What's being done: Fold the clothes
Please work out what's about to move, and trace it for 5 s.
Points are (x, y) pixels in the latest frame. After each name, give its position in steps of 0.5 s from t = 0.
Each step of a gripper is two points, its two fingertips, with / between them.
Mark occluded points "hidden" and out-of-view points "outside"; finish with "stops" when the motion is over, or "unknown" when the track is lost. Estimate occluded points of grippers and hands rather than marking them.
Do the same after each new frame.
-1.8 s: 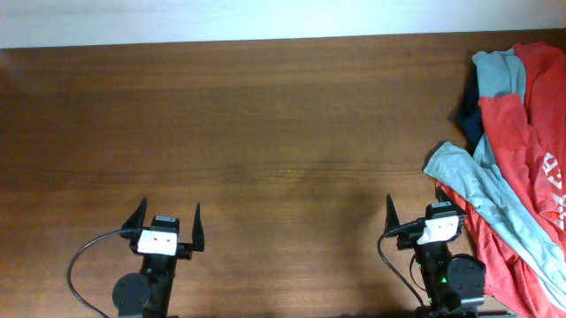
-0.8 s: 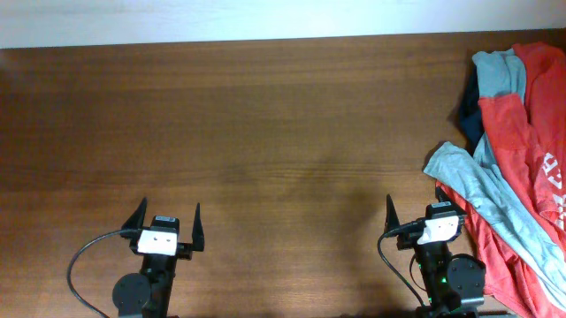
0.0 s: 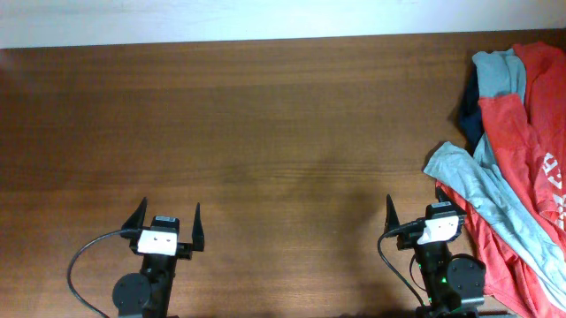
robot's left gripper: (147, 199)/(197, 205) (147, 199)/(197, 205) (147, 199)/(197, 205) (147, 199)/(197, 205) (147, 199)/(197, 205) (147, 199)/(196, 205) (145, 198)/(195, 202) (132, 171)/(186, 175) (130, 156)/(184, 158) stops
robot's right gripper: (390, 196)/(437, 188) (390, 196)/(437, 188) (390, 196)/(437, 188) (390, 196)/(437, 188) (390, 196)/(437, 188) (390, 196)/(437, 188) (393, 195)/(440, 190) (410, 176)/(461, 172) (426, 130)/(477, 129) (528, 145)/outside (526, 162)/(537, 168)

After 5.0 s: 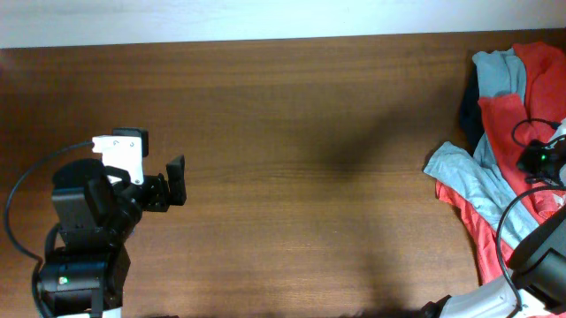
orange-red soccer T-shirt: (533, 134) (533, 134) (478, 123) (413, 115) (335, 122) (304, 133) (302, 133) (302, 133) (302, 134) (302, 134) (298, 137)
light blue-grey shirt: (502, 177) (502, 177) (501, 172) (499, 167) stops
robot's left gripper: (130, 156)/(184, 158) (130, 154)/(183, 157) (129, 153)/(183, 155) (129, 153)/(183, 155) (129, 153)/(183, 155) (149, 150)/(199, 156) (272, 165)/(307, 173) (290, 186)/(316, 185) (294, 195)/(317, 195) (292, 198)/(301, 198) (285, 204)/(285, 204)
robot's right gripper: (526, 162)/(537, 168) (527, 161)/(527, 161) (390, 58)/(390, 57) (253, 87)/(253, 87) (168, 86)/(182, 71) (309, 74)/(352, 55) (372, 92)/(418, 81) (376, 95)/(421, 86) stops

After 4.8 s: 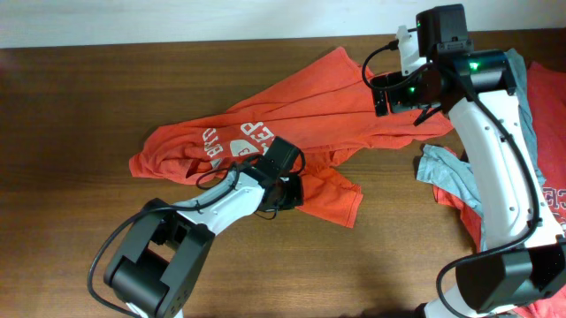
orange-red soccer T-shirt: (302, 134) (292, 142) (281, 150) (276, 151) (271, 151) (271, 151) (271, 151) (271, 151) (271, 151) (264, 153) (257, 155)
robot's left gripper: (292, 200)/(292, 200) (255, 206)/(255, 206) (180, 200)/(180, 200) (184, 192)/(192, 188) (191, 199)/(207, 193) (193, 209)/(208, 204) (200, 203)/(217, 200) (200, 201)/(209, 199) (199, 207)/(199, 207) (144, 183)/(144, 183) (120, 187)/(120, 187)
robot's right gripper: (376, 98)/(422, 88) (376, 100)/(422, 90) (398, 100)/(444, 97) (398, 100)/(444, 98) (398, 101)/(444, 98) (398, 101)/(444, 98) (398, 101)/(444, 98) (398, 101)/(444, 98) (398, 101)/(444, 98) (393, 131)/(436, 129) (377, 176)/(414, 178)

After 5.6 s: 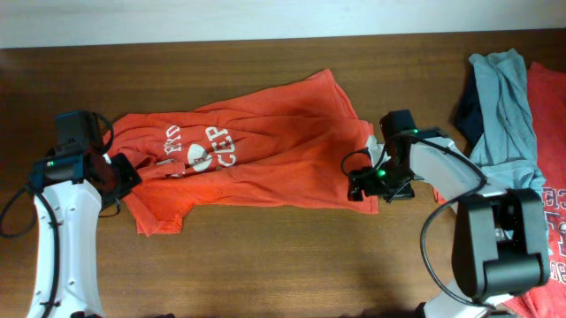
orange-red soccer T-shirt: (254, 155) (251, 155) (248, 154) (245, 154) (247, 150) (250, 145) (252, 141) (245, 120) (251, 115) (260, 115) (267, 123)
robot's left gripper: (121, 187)/(121, 187) (121, 187)/(121, 187) (121, 187)/(121, 187) (125, 186)/(125, 186) (83, 128)/(83, 128) (27, 96)/(27, 96) outside (43, 49)/(43, 49) outside (122, 122)/(122, 122) (157, 198)/(157, 198)
robot's right gripper: (349, 198)/(383, 197) (360, 206)/(360, 205) (370, 181)/(371, 181) (364, 165)/(364, 165) (436, 87)/(436, 87) (486, 67)/(487, 67) (505, 55)/(505, 55) (456, 33)/(456, 33) outside (430, 87)/(430, 87) (411, 173)/(412, 173)

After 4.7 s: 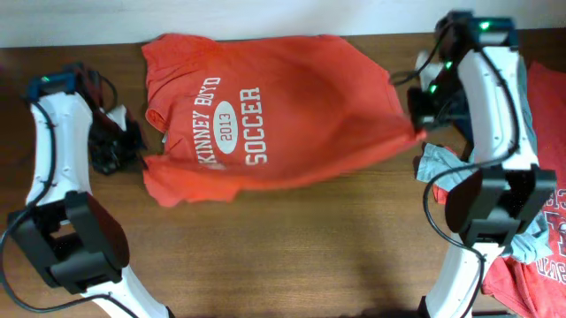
orange-red soccer T-shirt: (264, 115) (269, 129) (270, 143) (272, 148) (272, 150) (272, 150) (272, 150) (258, 152) (250, 153) stops
robot's left gripper: (147, 168)/(147, 168) (160, 210)/(160, 210) (158, 223)/(158, 223) (157, 232)/(157, 232) (137, 210)/(162, 197) (154, 156)/(156, 155) (170, 171)/(170, 171) (144, 170)/(144, 170) (136, 187)/(137, 186) (140, 211)/(142, 209) (132, 249)/(148, 237)
robot's right gripper: (417, 134)/(417, 134) (409, 190)/(409, 190) (414, 211)/(414, 211) stops

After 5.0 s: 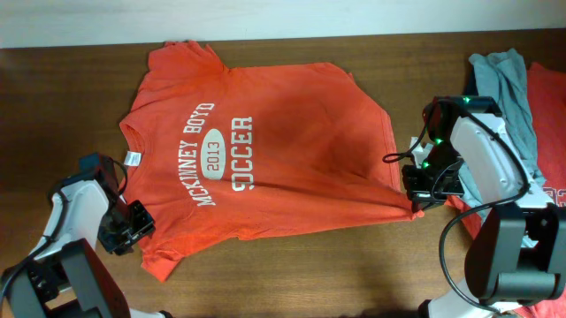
orange-red soccer T-shirt: (253, 155) (253, 155) (252, 153) (251, 151) (249, 139) (249, 134) stops
robot's left gripper: (132, 249)/(148, 237) (143, 248)/(144, 247) (139, 225)/(139, 225) (114, 212)/(114, 212) (101, 188)/(101, 188) (111, 173)/(111, 173) (115, 159)/(115, 159) (120, 163)/(121, 162) (132, 192)/(144, 181) (119, 206)/(135, 194) (129, 211)/(136, 206)
robot's right gripper: (415, 211)/(416, 211) (415, 211)/(416, 211) (415, 211)/(416, 211) (414, 207)/(415, 207) (404, 175)/(404, 175) (401, 157)/(402, 157) (391, 144)/(391, 144) (384, 137)/(391, 137) (375, 149)/(388, 150) (373, 169)/(386, 169) (373, 171)/(386, 172)

